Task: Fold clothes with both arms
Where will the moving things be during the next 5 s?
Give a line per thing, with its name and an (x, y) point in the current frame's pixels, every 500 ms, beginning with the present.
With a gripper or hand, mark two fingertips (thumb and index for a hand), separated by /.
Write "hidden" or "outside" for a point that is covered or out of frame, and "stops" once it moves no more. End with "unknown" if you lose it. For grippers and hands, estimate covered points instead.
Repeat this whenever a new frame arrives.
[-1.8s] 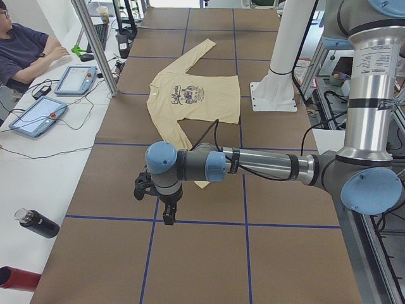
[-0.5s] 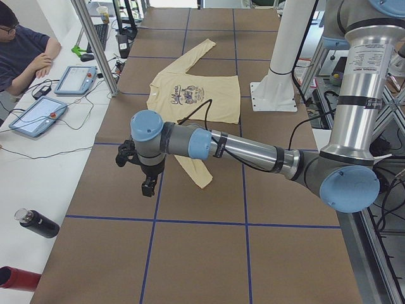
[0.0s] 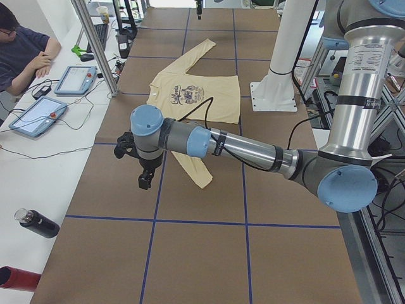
plastic drink cup with straw: (103, 14) (103, 14) (103, 14) (103, 14) (103, 14) (100, 14) (75, 21) (50, 27) (31, 34) (27, 41) (27, 42)
hand on the right: (40, 67)/(37, 75) (40, 67)/(37, 75) (42, 66)/(39, 73) (62, 49)/(62, 53) (82, 32)/(85, 33) (98, 17)/(103, 14) (73, 20)/(76, 20) (48, 24)/(48, 25) (29, 28)/(27, 31) (23, 34)/(19, 38) (23, 35)/(19, 39)
robot's right gripper: (201, 21)/(199, 16) (206, 30)/(202, 25) (207, 38)/(204, 33) (206, 41)/(203, 36) (207, 42)/(204, 37) (209, 43)/(206, 38) (209, 43)/(207, 39) stops

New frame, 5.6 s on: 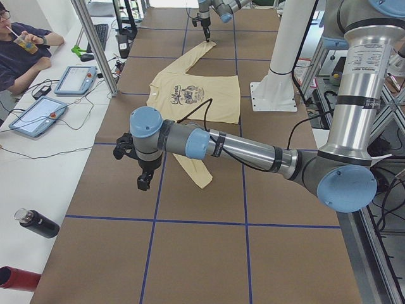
plastic drink cup with straw: (27, 44) (27, 44) (27, 45) (28, 45) (35, 42) (66, 27) (91, 17) (96, 15) (100, 15) stops
hand on the left: (47, 58)/(51, 62) (47, 58)/(51, 62) (47, 58)/(51, 62) (47, 58)/(51, 62) (47, 58)/(51, 62) (47, 58)/(51, 62) (47, 58)/(51, 62) (47, 58)/(52, 62) (48, 57)/(52, 62) (49, 57)/(54, 62) (64, 57)/(70, 62)
hand on the right: (22, 35)/(18, 40) (22, 36)/(19, 40) (23, 36)/(19, 41) (23, 37)/(19, 41) (30, 35)/(28, 39) (63, 25)/(65, 24) (87, 16)/(92, 13) (86, 14)/(92, 12) (79, 20)/(85, 20) (63, 42)/(67, 44) (54, 53)/(58, 57)
robot's right gripper: (209, 42)/(208, 41) (209, 43)/(208, 40) (209, 42)/(208, 40) (209, 42)/(208, 40) (207, 39)/(207, 39) (199, 31)/(199, 31) (186, 30)/(186, 30) (174, 36)/(174, 36) (162, 49)/(162, 49) (164, 69)/(164, 69) (162, 81)/(162, 81)

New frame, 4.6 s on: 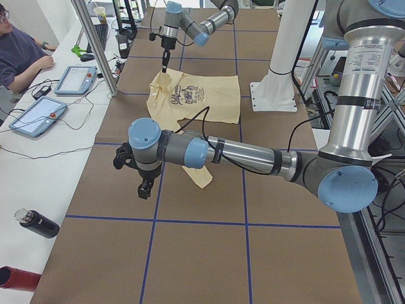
hand on the left: (49, 56)/(54, 61) (69, 58)/(76, 62) (67, 56)/(73, 60) stops
hand on the right: (58, 47)/(62, 51) (52, 55)/(56, 59) (50, 55)/(54, 59) (49, 55)/(53, 59) outside outside outside outside outside outside outside
robot's left gripper: (148, 194)/(157, 173) (146, 195)/(156, 174) (146, 196)/(156, 175) (146, 195)/(155, 174) (151, 188)/(157, 167) (172, 183)/(173, 163) (188, 180)/(186, 162) (196, 185)/(194, 169) (200, 190)/(198, 175) (203, 190)/(202, 177) (205, 189)/(204, 178)
robot's right gripper: (164, 73)/(164, 73) (161, 84)/(161, 84) (158, 95)/(158, 93) (156, 95)/(158, 90) (159, 88)/(163, 82) (172, 75)/(175, 68) (181, 64)/(184, 56) (183, 59)/(185, 51) stops

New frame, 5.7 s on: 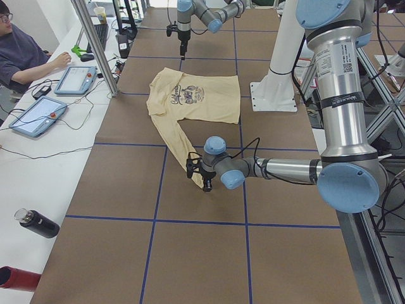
yellow long-sleeved shirt: (190, 107) (190, 107) (190, 108) (190, 107) (190, 106) (190, 105) (190, 104) (190, 102) (190, 100) (190, 97) (191, 95)
robot's left gripper: (205, 190)/(204, 179) (205, 191)/(204, 181) (204, 189)/(204, 182) (204, 185)/(204, 183) (204, 177)/(204, 177) (204, 158)/(204, 157) (187, 124)/(187, 123) (182, 86)/(182, 86) (180, 59)/(180, 59) (178, 48)/(178, 48) (171, 54)/(171, 53)
robot's right gripper: (184, 60)/(186, 52) (184, 60)/(186, 53) (185, 61)/(187, 53) (185, 61)/(187, 54) (186, 61)/(187, 54) (187, 58)/(189, 50) (194, 51)/(194, 44) (199, 48)/(199, 41) stops

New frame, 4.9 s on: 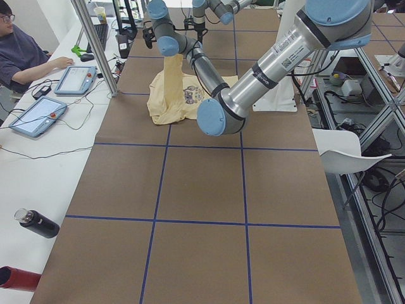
robot's left gripper: (173, 52)/(173, 52) (169, 59)/(169, 58) (174, 66)/(174, 66) (178, 71)/(178, 71) (180, 70)/(179, 64) (181, 73)/(180, 60) (187, 84)/(185, 70) (196, 86)/(193, 72) (203, 85)/(200, 70) (204, 82)/(202, 67) (205, 82)/(202, 67)
robot's right gripper: (201, 48)/(201, 40) (201, 49)/(201, 40) (201, 49)/(200, 41) (201, 49)/(200, 41) (201, 49)/(200, 41) (200, 50)/(200, 42) (199, 54)/(200, 48) (211, 66)/(213, 61) (225, 74)/(226, 69) (230, 78)/(231, 72) (231, 78)/(232, 72)

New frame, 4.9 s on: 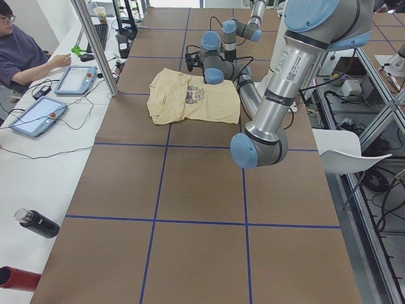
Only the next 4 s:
robot's left gripper: (205, 82)/(202, 67) (205, 82)/(202, 67) (204, 82)/(202, 66) (204, 82)/(202, 66) (204, 82)/(201, 66) (204, 82)/(201, 67) (207, 85)/(204, 70) (226, 101)/(222, 87) (237, 115)/(232, 101)

